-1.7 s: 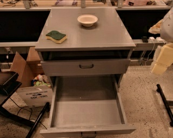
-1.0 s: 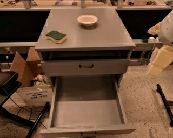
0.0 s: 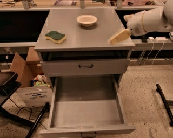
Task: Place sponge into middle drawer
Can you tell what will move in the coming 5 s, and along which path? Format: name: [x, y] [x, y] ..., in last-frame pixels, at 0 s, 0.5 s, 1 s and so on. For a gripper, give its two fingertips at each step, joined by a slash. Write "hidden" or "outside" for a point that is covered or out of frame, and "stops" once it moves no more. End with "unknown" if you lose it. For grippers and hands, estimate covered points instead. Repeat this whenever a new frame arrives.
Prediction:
green and yellow sponge: [56, 37] [56, 37] [56, 37] [56, 37] [56, 37] [56, 37] [56, 37] [56, 37] [57, 36] [56, 36] [60, 36]
robot gripper: [109, 43]/[124, 17] [103, 36]/[118, 12] [95, 34]/[110, 11] [86, 35]/[101, 14] [77, 35]/[91, 17] [63, 36]/[78, 19] [52, 36]/[67, 20] [49, 39]/[61, 27] [51, 40]/[57, 33] [51, 40]/[57, 33] [55, 40]/[61, 33]

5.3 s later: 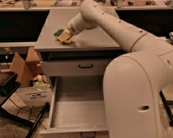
green and yellow sponge: [64, 36] [72, 41] [79, 45] [75, 58] [72, 75] [75, 93] [74, 107] [73, 112] [72, 111] [74, 113] [76, 116]
robot gripper: [59, 40]/[65, 33] [66, 45]/[72, 37] [73, 50]/[80, 42] [70, 63]/[76, 55] [67, 80]/[72, 72] [70, 97]/[75, 90] [69, 109]/[75, 103] [67, 114]/[73, 108] [67, 113]/[73, 107] [65, 113]/[75, 105] [63, 114]/[77, 103]

